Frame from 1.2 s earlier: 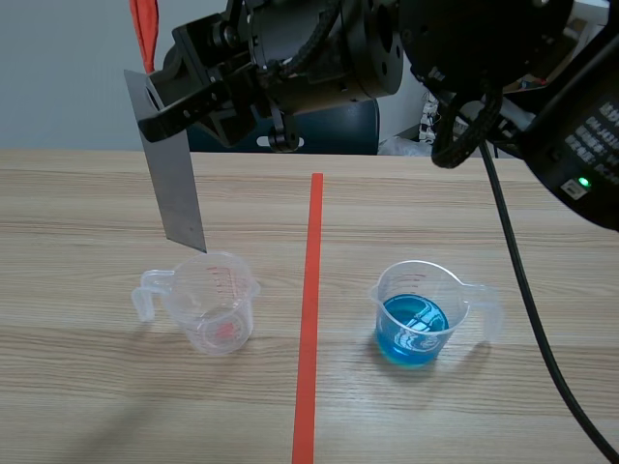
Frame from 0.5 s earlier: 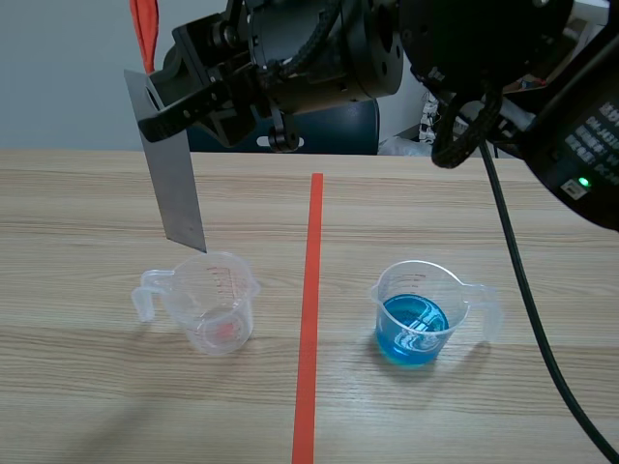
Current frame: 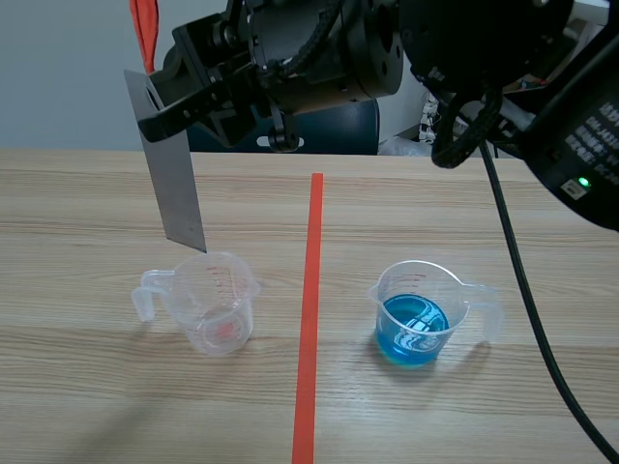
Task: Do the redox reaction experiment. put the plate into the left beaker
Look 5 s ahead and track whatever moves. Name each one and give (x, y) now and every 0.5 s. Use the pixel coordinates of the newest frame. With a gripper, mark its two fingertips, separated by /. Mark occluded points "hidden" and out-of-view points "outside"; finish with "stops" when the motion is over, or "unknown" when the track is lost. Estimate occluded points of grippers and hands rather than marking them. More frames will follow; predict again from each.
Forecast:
metal plate with red tag: (170, 161) (181, 173) (192, 184) (202, 195) (211, 227) (212, 256) (201, 277) (198, 280) (194, 283) (212, 280) (239, 273)
robot's right gripper: (165, 97)/(166, 97) (167, 97)/(169, 97) (174, 113)/(175, 113) (202, 141)/(203, 140) (211, 181)/(211, 181) (218, 211)/(219, 211) (197, 233)/(198, 233) (192, 236)/(192, 236) (188, 243)/(188, 242) (171, 268)/(229, 208) (175, 267)/(234, 208)

